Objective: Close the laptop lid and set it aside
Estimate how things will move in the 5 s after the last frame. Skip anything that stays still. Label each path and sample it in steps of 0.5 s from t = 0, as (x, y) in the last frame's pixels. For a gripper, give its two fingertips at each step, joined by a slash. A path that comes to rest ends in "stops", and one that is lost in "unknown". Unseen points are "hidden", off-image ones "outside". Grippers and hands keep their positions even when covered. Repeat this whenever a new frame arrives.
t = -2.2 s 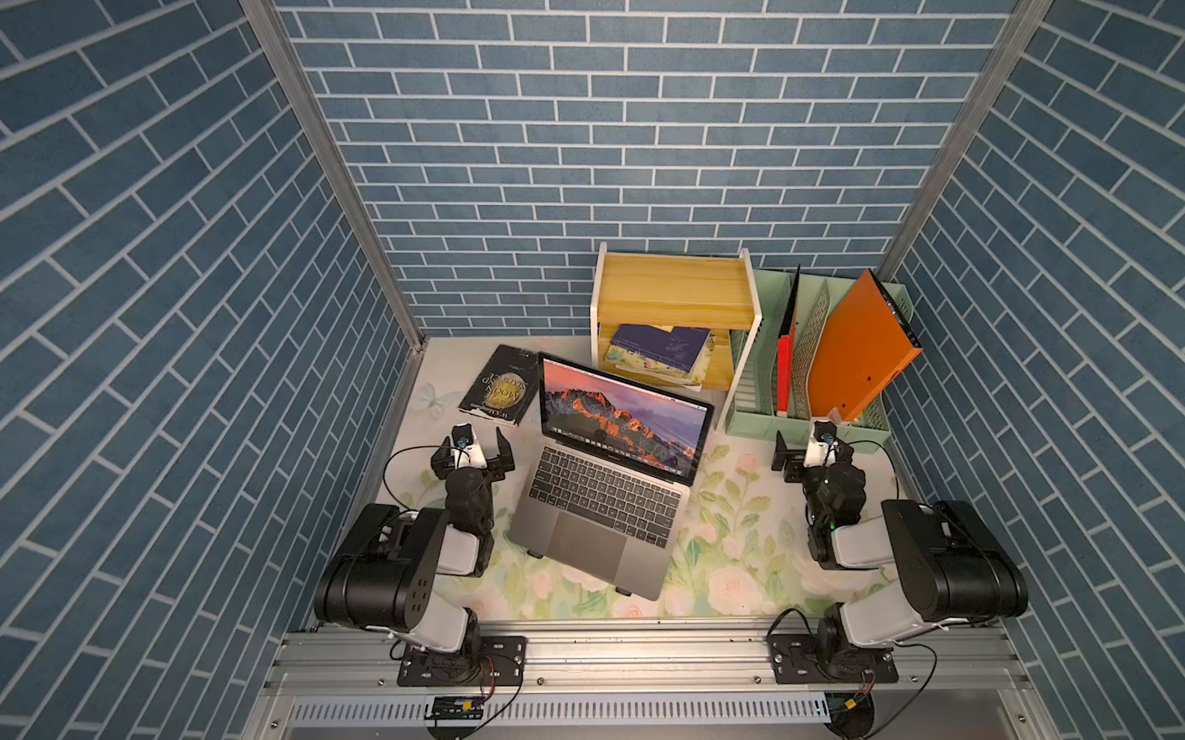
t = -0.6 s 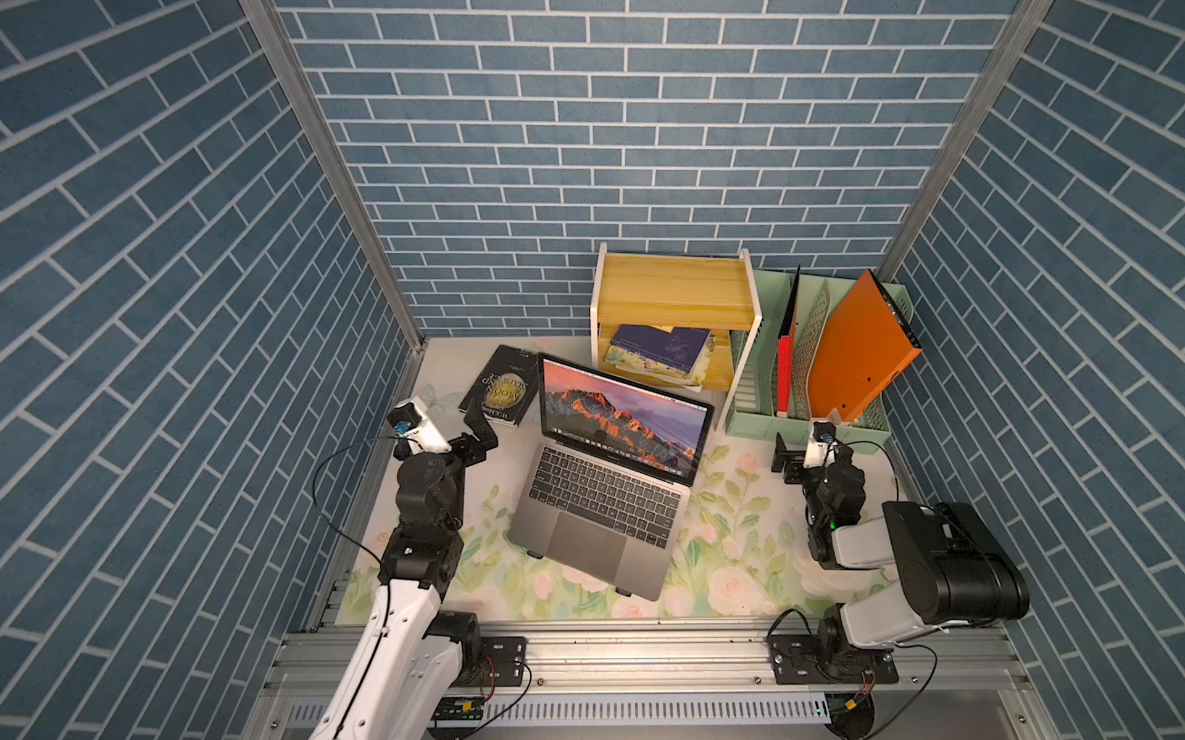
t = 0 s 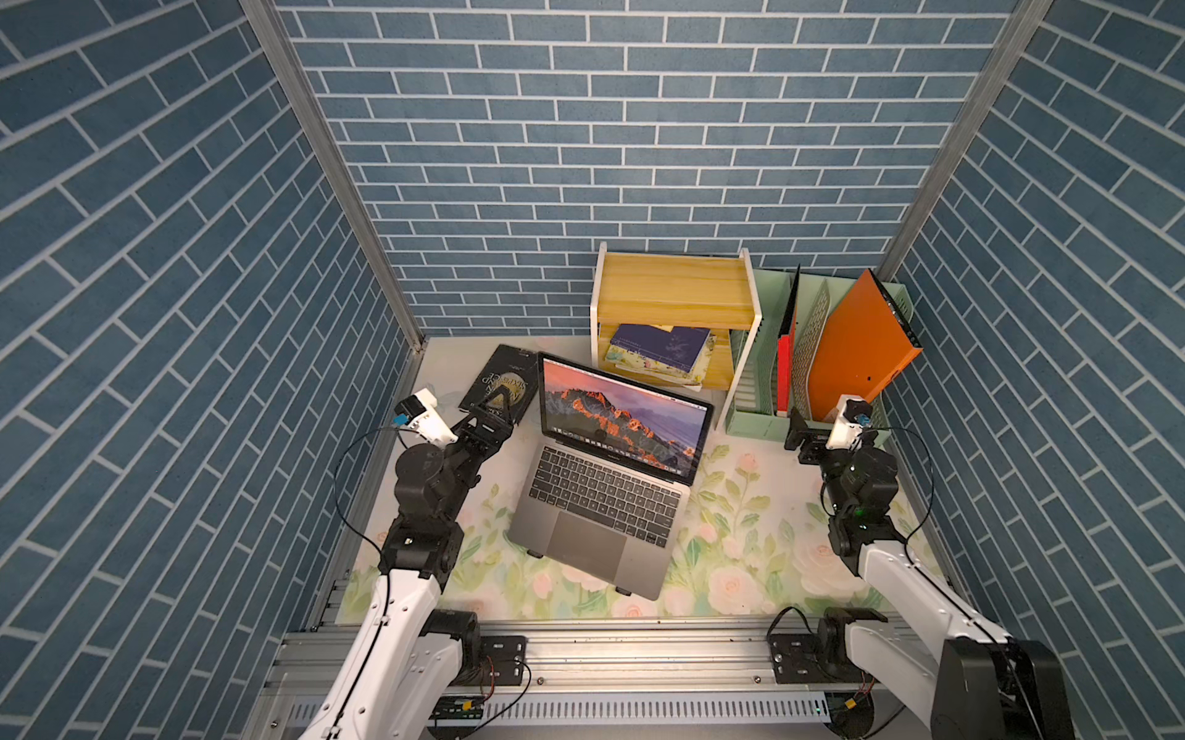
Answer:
grey laptop: (609, 474) (609, 474) (609, 474) (609, 474) (609, 474) (609, 474) (609, 475) (609, 477) (609, 478) (607, 482) (601, 500)
left gripper: (474, 411)/(504, 388) (504, 389)/(509, 384) (513, 398)/(519, 391) (524, 406)/(531, 398) (530, 401)/(536, 394) (533, 406)/(538, 399) (530, 400)/(535, 394) (530, 400)/(535, 394) (529, 403)/(535, 397) (522, 395)/(528, 388) (502, 376)/(509, 371)
right gripper: (794, 409)/(842, 409) (789, 420)/(825, 425) (751, 409)/(779, 397) (708, 396)/(734, 370) (679, 398)/(702, 371) (676, 403)/(680, 386) (668, 409)/(676, 401) (665, 413)/(670, 405) (668, 413)/(673, 407) (670, 420)/(676, 413) (655, 472)/(668, 441)

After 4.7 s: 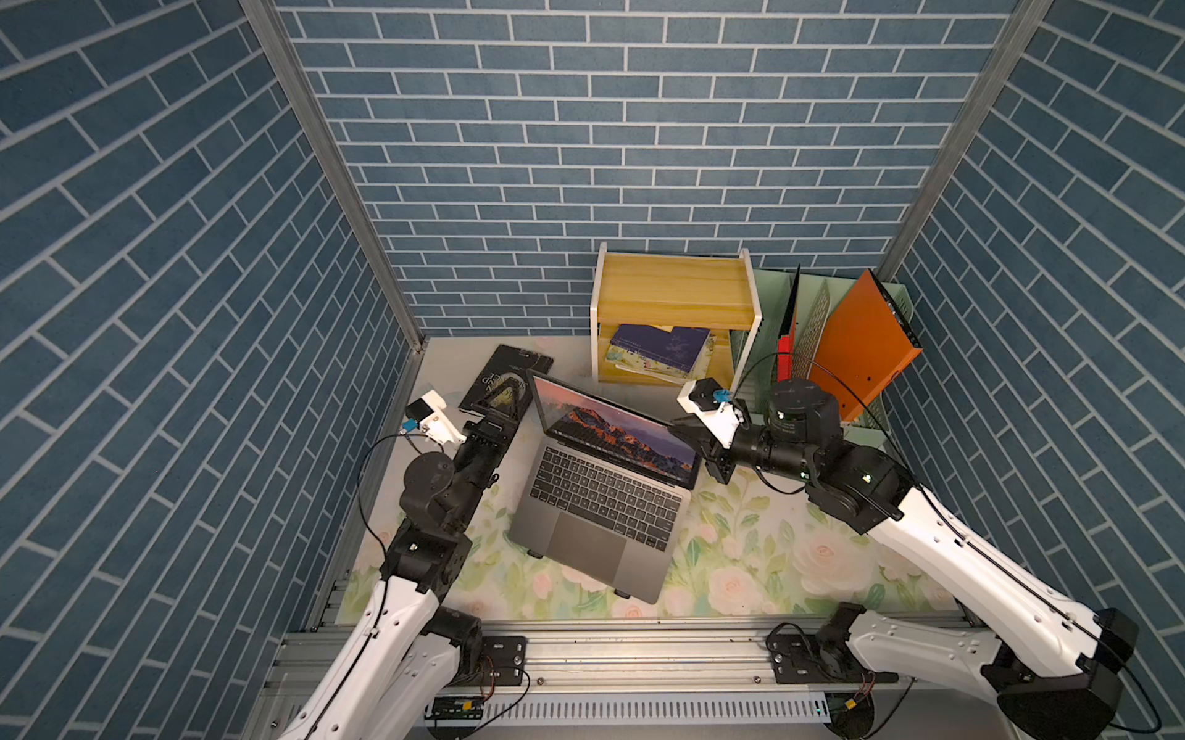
grey laptop: (605, 485) (598, 511) (598, 512) (599, 511) (600, 511) (600, 512) stops
left gripper: (511, 381)/(518, 376) (496, 373)/(503, 368) (496, 373)/(503, 366) (499, 351)/(507, 347) (516, 362)/(525, 359) (534, 362)/(541, 358) (544, 371)/(552, 370) (554, 383)/(561, 384) (560, 409)/(568, 410) (561, 440)/(568, 440) (563, 453)/(570, 453)
right gripper: (667, 427)/(672, 420) (647, 501)/(664, 455) (637, 521)/(661, 461) (647, 486)/(680, 428) (622, 431)/(635, 416) (606, 433)/(612, 428) (596, 452)/(602, 447) (588, 474)/(592, 469) (587, 485)/(591, 481) (583, 496)/(587, 490) (587, 499)/(591, 494)

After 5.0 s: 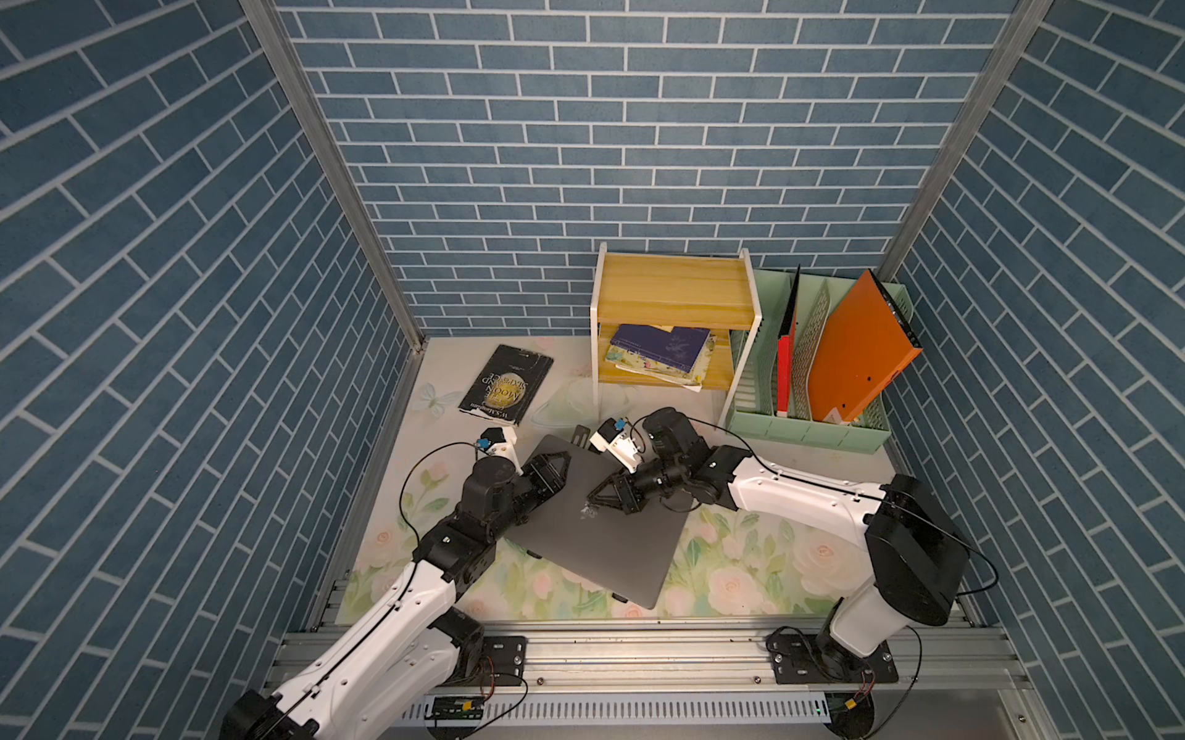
left gripper: (563, 453)/(570, 453) (567, 451)/(574, 453) (564, 458)/(570, 461) (559, 464)/(565, 468) (555, 477)/(561, 479) (550, 481)/(556, 483) (561, 451)/(567, 455) (576, 427)/(572, 448) (561, 440)/(567, 448) (559, 451)/(565, 457) (539, 435)/(546, 440)
right gripper: (587, 499)/(591, 494) (629, 479)/(644, 459) (659, 469)/(677, 455) (672, 464)/(693, 455) (673, 471)/(694, 462) (681, 474)/(702, 464) (687, 496)/(705, 488) (685, 509)/(694, 507) (670, 505)/(676, 503) (672, 505)/(676, 503) (667, 472)/(672, 468)

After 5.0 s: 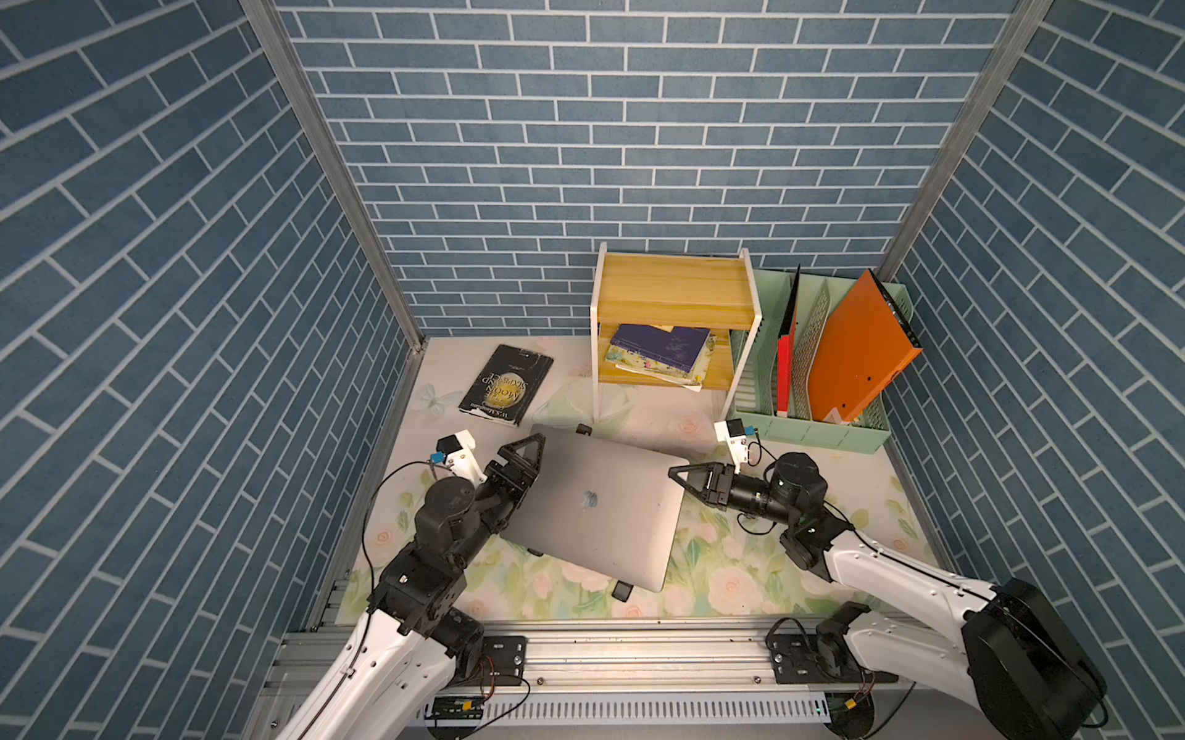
grey laptop: (592, 503) (588, 449) (581, 405) (581, 400) (601, 381) (627, 359) (640, 358) (675, 319) (685, 290) (678, 286) (673, 293)
left gripper: (539, 435)/(546, 440) (517, 447)/(523, 453) (535, 438)/(539, 466) (532, 424)/(535, 450) (547, 392)/(550, 404) (568, 353)/(572, 359) (575, 327)/(564, 353) (521, 368)/(525, 399) (535, 398)/(518, 427) (550, 405)/(517, 424) (555, 407)/(518, 419)
right gripper: (667, 472)/(672, 468) (671, 429)/(677, 428) (672, 390)/(678, 392) (675, 382)/(679, 386) (687, 370)/(692, 372) (698, 375)/(704, 376) (706, 385)/(711, 385) (730, 363)/(735, 363) (722, 339)/(727, 341) (708, 327)/(714, 329) (702, 326)/(708, 327)

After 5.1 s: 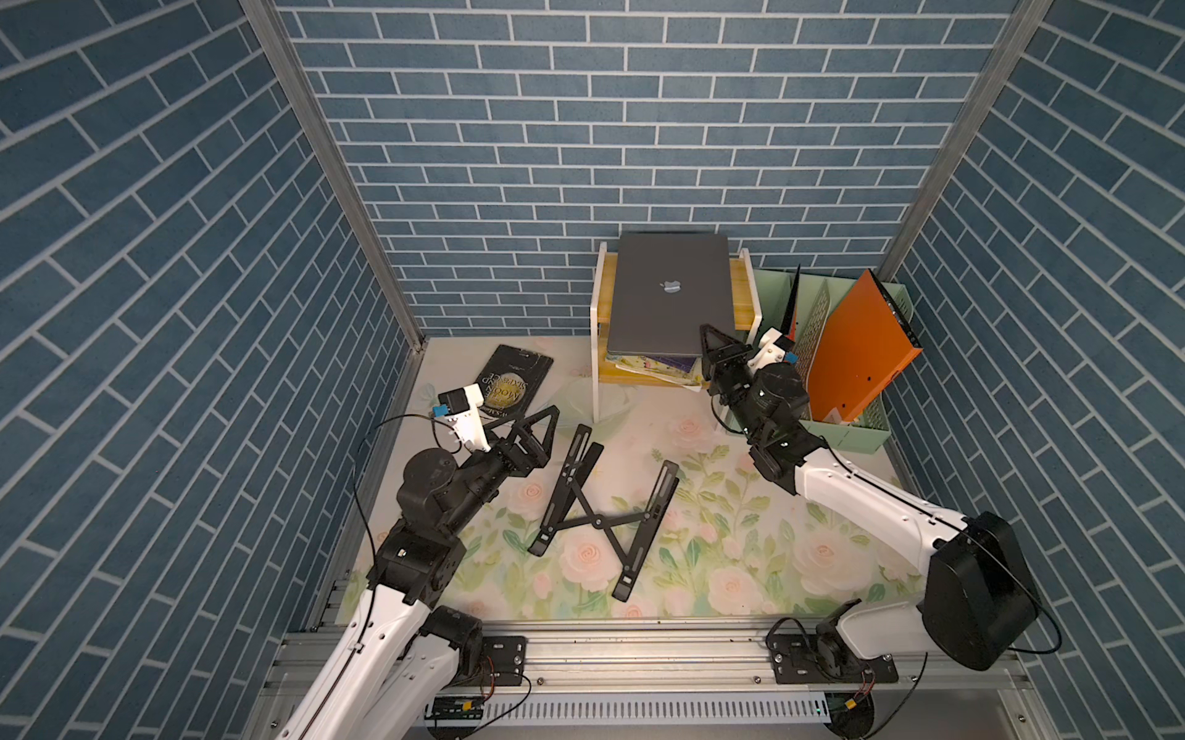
left gripper: (556, 407)/(518, 418) (557, 405)/(520, 416) (557, 405)/(520, 416) (559, 407)/(520, 416) (559, 407)/(520, 416) (558, 412)/(522, 424) (553, 426)/(525, 442) (550, 434)/(525, 453) (547, 436)/(521, 455) (548, 433)/(512, 452) (524, 431)/(503, 440)
right gripper: (702, 326)/(707, 327) (713, 311)/(718, 314) (724, 309)/(726, 326) (728, 325)/(727, 352) (730, 335)/(727, 359) (733, 358)/(739, 375) (736, 415)/(768, 415) (769, 445)/(812, 452) (818, 454)/(857, 479) (809, 448)/(852, 465) (787, 433)/(837, 438)

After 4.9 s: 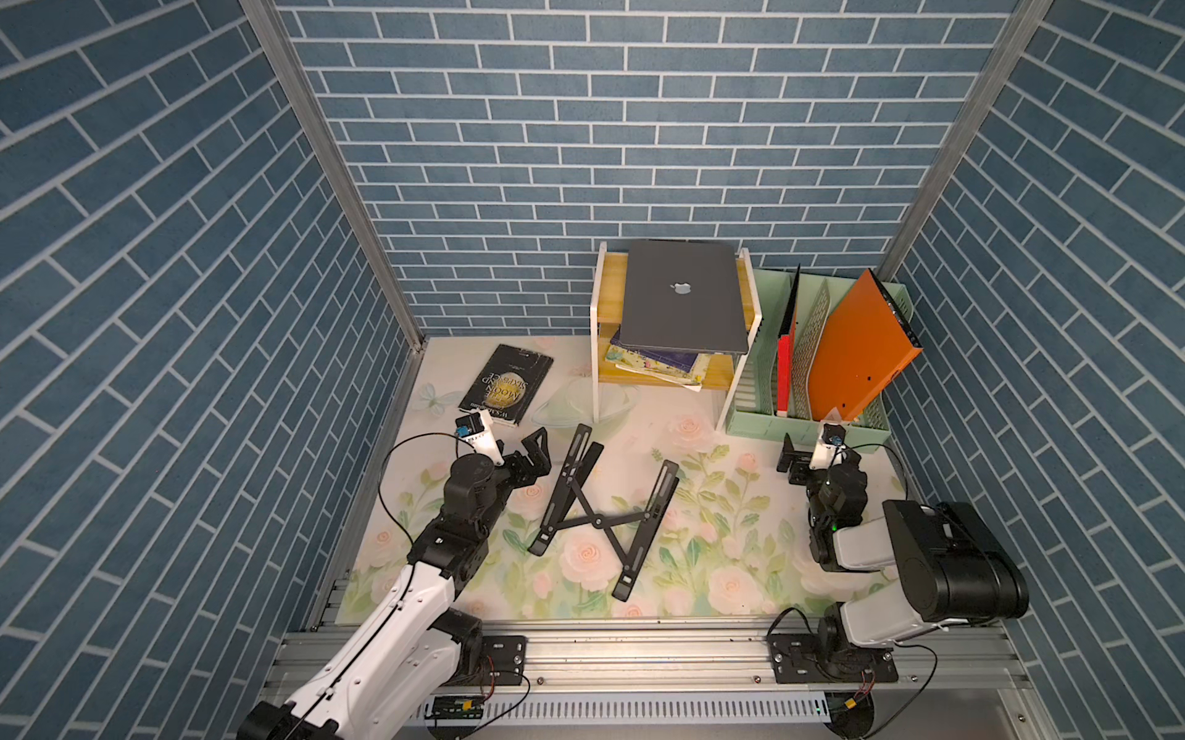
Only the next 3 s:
left gripper: (542, 427)/(496, 440) (466, 444)/(518, 439) (447, 447)/(497, 438) (448, 437)/(500, 429) stops

